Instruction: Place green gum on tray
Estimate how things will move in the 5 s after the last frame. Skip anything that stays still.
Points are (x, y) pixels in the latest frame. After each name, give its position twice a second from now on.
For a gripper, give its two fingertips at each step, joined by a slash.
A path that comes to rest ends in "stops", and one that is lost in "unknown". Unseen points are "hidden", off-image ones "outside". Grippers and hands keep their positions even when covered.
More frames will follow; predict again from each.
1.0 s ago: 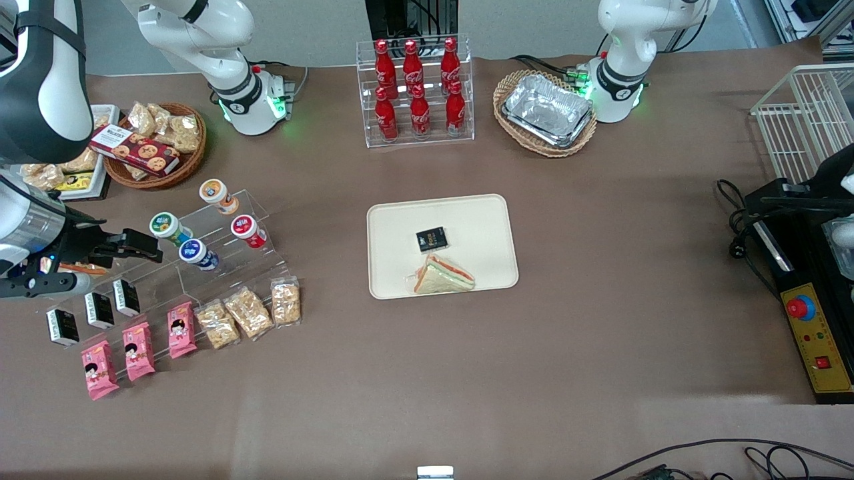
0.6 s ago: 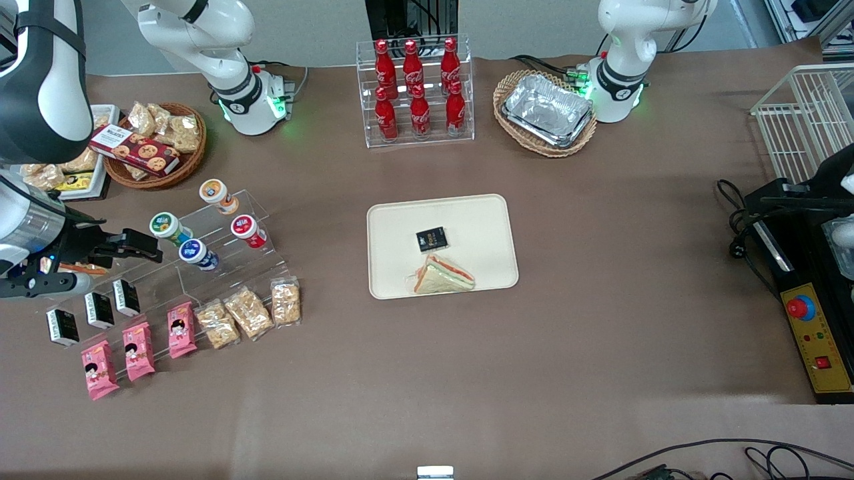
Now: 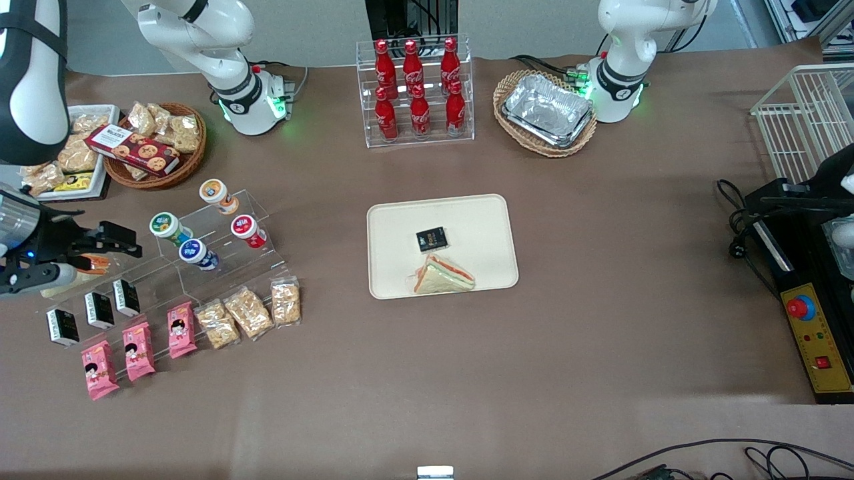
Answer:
green gum bottle: (169, 228) (169, 228) (169, 228) (169, 228) (169, 228) (169, 228) (170, 229) (166, 231) (137, 230) (129, 227) (220, 214)
gripper: (94, 264)/(140, 253) (97, 237)/(142, 223) (120, 225)/(162, 212) (130, 228)/(170, 217) (139, 229)/(178, 219) (147, 228)/(185, 218) (155, 227)/(182, 220) (157, 227)/(180, 221) (120, 225)/(146, 218) (113, 221)/(142, 213) (200, 203)/(229, 201)

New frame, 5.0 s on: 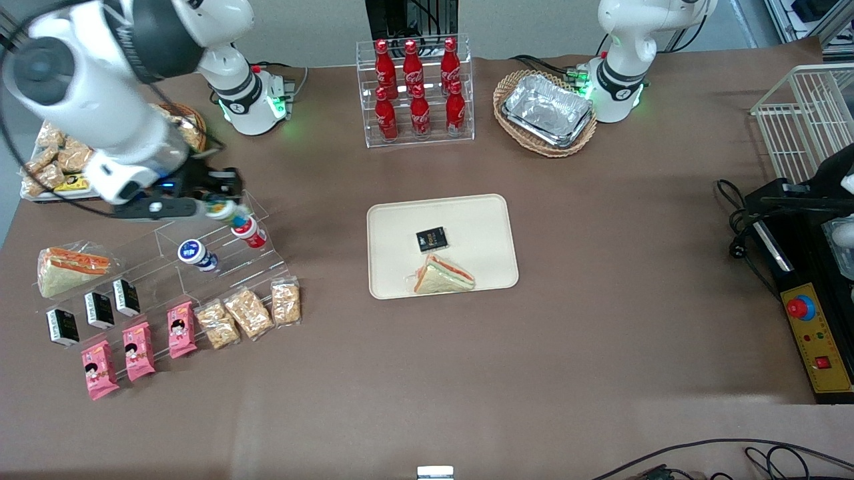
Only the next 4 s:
green gum bottle: (228, 213) (294, 218) (349, 221) (381, 218) stops
gripper: (209, 201)/(237, 200) (277, 208)/(303, 211) (342, 208)/(362, 215) (377, 208)/(395, 216) (380, 210)/(399, 218) (372, 209)/(401, 222) (358, 204)/(389, 219) (296, 188)/(339, 198) (200, 206)/(249, 204)

